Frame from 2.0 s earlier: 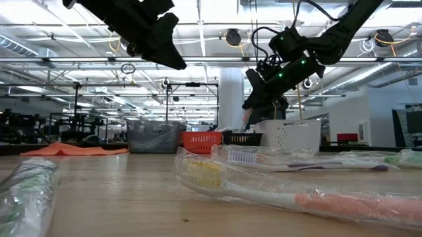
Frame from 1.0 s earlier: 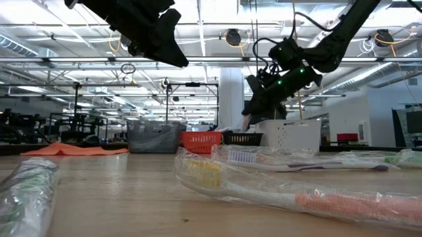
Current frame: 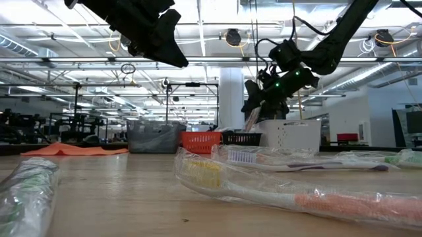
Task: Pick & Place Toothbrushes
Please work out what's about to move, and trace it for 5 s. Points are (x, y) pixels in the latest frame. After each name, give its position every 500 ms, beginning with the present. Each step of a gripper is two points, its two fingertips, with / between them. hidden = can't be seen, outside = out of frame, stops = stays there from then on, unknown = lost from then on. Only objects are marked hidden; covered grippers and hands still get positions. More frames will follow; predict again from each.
wrapped purple toothbrush: (302, 162) (302, 162) (302, 162) (302, 162) (302, 162) (302, 162) (302, 162) (302, 162) (304, 162) (291, 128) (268, 56)
robot's left gripper: (184, 65)/(188, 64) (184, 65)/(188, 65) (183, 67)/(187, 66) (183, 69)/(187, 68) (181, 73)/(184, 72) (181, 73)/(184, 72) (181, 73)/(185, 72) (181, 73)/(185, 72) (181, 73)/(185, 72) (181, 73)/(185, 72) (201, 49)/(205, 45)
robot's right gripper: (244, 108)/(253, 112) (242, 98)/(251, 102) (241, 88)/(250, 93) (219, 80)/(224, 89) (217, 98)/(220, 109) (259, 106)/(251, 122) (313, 141)/(296, 144) (335, 154)/(315, 152) (343, 172)/(331, 169) (326, 155)/(324, 154) (281, 63)/(281, 64)

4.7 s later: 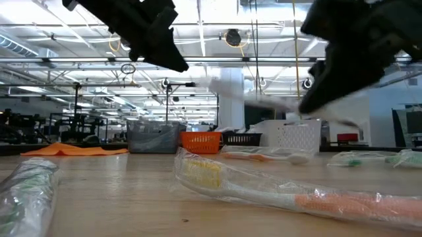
wrapped purple toothbrush: (282, 105) (258, 23) (251, 15) (248, 11) (245, 15) (239, 20) (227, 36) (206, 63) (198, 84) (198, 100) (196, 110)
robot's left gripper: (184, 70)/(188, 68) (209, 33)/(212, 27) outside outside outside outside (218, 4)/(218, 4) (202, 44)/(202, 44) (198, 61)/(198, 61) (207, 87)/(207, 87) (200, 96)/(200, 96)
robot's right gripper: (301, 114)/(300, 114) (270, 34)/(271, 35) (245, 12)/(245, 13) (244, 11)/(245, 12) (244, 11)/(245, 12) (245, 16)/(247, 19) (245, 21)/(250, 27) (249, 39)/(255, 45) (251, 44)/(256, 51) stops

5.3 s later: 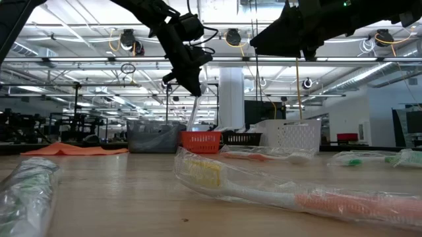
wrapped purple toothbrush: (196, 111) (194, 114) (196, 114) (198, 114) (210, 134) stops
wrapped green toothbrush: (373, 159) (373, 159) (373, 159) (373, 159) (373, 159) (373, 159) (373, 159) (373, 159) (386, 159) (365, 137) (326, 73)
robot's left gripper: (200, 96)/(200, 96) (198, 103)/(198, 103) (200, 102)/(201, 102) (197, 103)/(203, 102) (194, 103)/(203, 101) (201, 102)/(209, 99) (213, 98)/(219, 94) (224, 88)/(228, 82) (235, 76)/(239, 69) (239, 73)/(244, 65) (251, 62)/(257, 53)
robot's right gripper: (252, 46)/(257, 53) (252, 46)/(257, 53) (252, 46)/(257, 53) (252, 46)/(257, 53) (252, 47)/(257, 53) (263, 77)/(266, 82) (322, 126)/(316, 128) (374, 153)/(366, 153) (379, 161)/(373, 159) (348, 145)/(348, 145) (291, 42)/(291, 42)

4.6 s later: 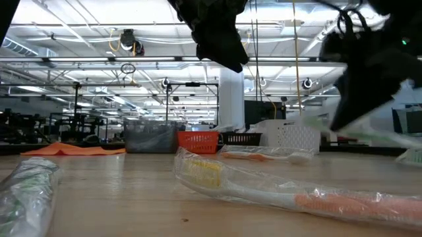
wrapped green toothbrush: (361, 132) (317, 58) (298, 20) (299, 10) (300, 8) (295, 11) (281, 4) (278, 3) (278, 3) (277, 8) (274, 29)
robot's left gripper: (241, 71)/(246, 64) (257, 57)/(263, 47) (282, 18)/(290, 3) outside outside (302, 3)/(302, 3) outside outside outside outside (244, 20)/(249, 11)
robot's right gripper: (335, 130)/(335, 130) (286, 26)/(286, 26) outside outside outside outside outside (274, 19)/(276, 29) (274, 23)/(274, 24) (274, 25)/(275, 26) (279, 44)/(280, 44)

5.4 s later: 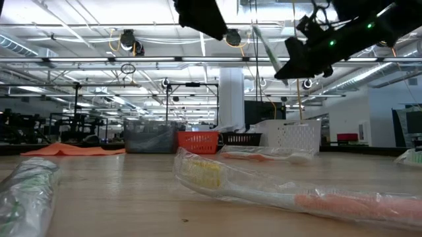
wrapped green toothbrush: (270, 54) (273, 86) (285, 103) hidden hidden hidden hidden hidden hidden hidden hidden
robot's left gripper: (223, 39)/(228, 33) (187, 39)/(191, 37) (155, 51)/(159, 46) (155, 67)/(157, 60) (157, 63)/(159, 55) stops
robot's right gripper: (277, 75)/(278, 75) (286, 102)/(287, 103) (298, 116)/(299, 116) (303, 120)/(304, 120) (300, 118)/(304, 118) (282, 104)/(284, 107) (298, 99)/(297, 103) (377, 105)/(372, 113) outside outside outside

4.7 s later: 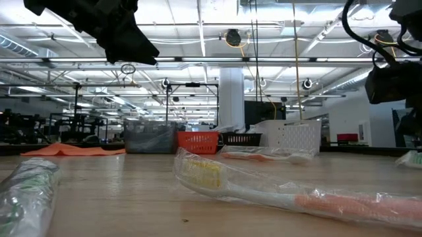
wrapped light green toothbrush: (414, 160) (414, 160) (384, 126) (313, 65) (273, 32) (270, 25) (266, 18) (265, 18) (264, 17) (263, 16) (262, 11)
robot's left gripper: (157, 63)/(160, 55) (157, 63)/(160, 55) (158, 62)/(160, 54) (172, 39)/(175, 28) (208, 14)/outside (248, 12)/outside (259, 23)/(265, 8) (264, 16)/(269, 4) (269, 8)/(269, 8) (265, 7)/(265, 7) (264, 3)/(265, 3)
robot's right gripper: outside outside (378, 118)/(378, 118) (276, 28)/(276, 28) outside outside outside outside outside outside/(266, 8) (267, 30)/(267, 38)

